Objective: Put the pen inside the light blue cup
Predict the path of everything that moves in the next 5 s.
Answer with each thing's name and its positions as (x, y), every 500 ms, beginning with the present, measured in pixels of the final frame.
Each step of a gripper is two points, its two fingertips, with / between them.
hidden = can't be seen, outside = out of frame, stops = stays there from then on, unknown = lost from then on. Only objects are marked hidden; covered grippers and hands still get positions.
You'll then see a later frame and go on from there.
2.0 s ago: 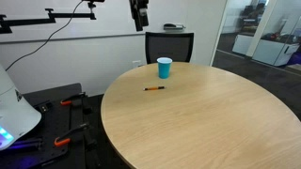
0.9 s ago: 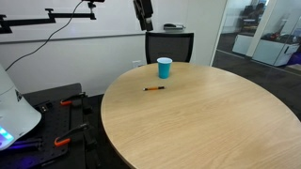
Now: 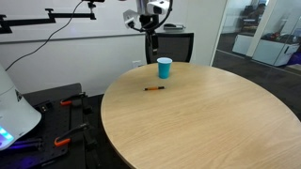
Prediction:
orange and black pen: (154, 88) (154, 88) (154, 88) (154, 88) (154, 88) (154, 88) (154, 88) (154, 88) (154, 88) (155, 88) (158, 83)
gripper: (155, 55)/(151, 46) (156, 56)/(152, 47) (153, 66)/(149, 57) (157, 77)/(153, 68) (160, 82)/(156, 73) (160, 86)/(156, 77) (161, 91)/(157, 82) (160, 90)/(158, 86) (160, 90)/(158, 86) (160, 89)/(159, 88) (164, 83)/(163, 82)

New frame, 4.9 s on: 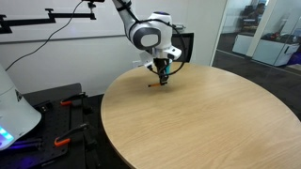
orange and black pen: (158, 84) (162, 75) (159, 68) (155, 61) (153, 56) (153, 56) (155, 55) (158, 52) (158, 50) (160, 47) (161, 46)
gripper: (163, 85)/(162, 83) (168, 75)/(167, 74) (167, 66)/(166, 65) (162, 57)/(160, 56) (158, 57)/(157, 56) (159, 57)/(157, 56) (161, 54)/(159, 53) (162, 50)/(160, 49) (162, 47)/(159, 46) (162, 45)/(160, 44) (163, 42)/(160, 42)

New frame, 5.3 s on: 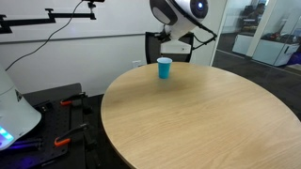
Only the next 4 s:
orange and black pen: (161, 46) (162, 47) (162, 48) (163, 53) (163, 57) (163, 62) (163, 67) stops
gripper: (162, 42)/(160, 42) (162, 43)/(160, 44) (162, 44)/(160, 45) (163, 49)/(161, 49) (164, 53)/(162, 53) (166, 56)/(163, 56) (170, 56)/(161, 57) (172, 54)/(160, 55) (171, 45)/(159, 48)

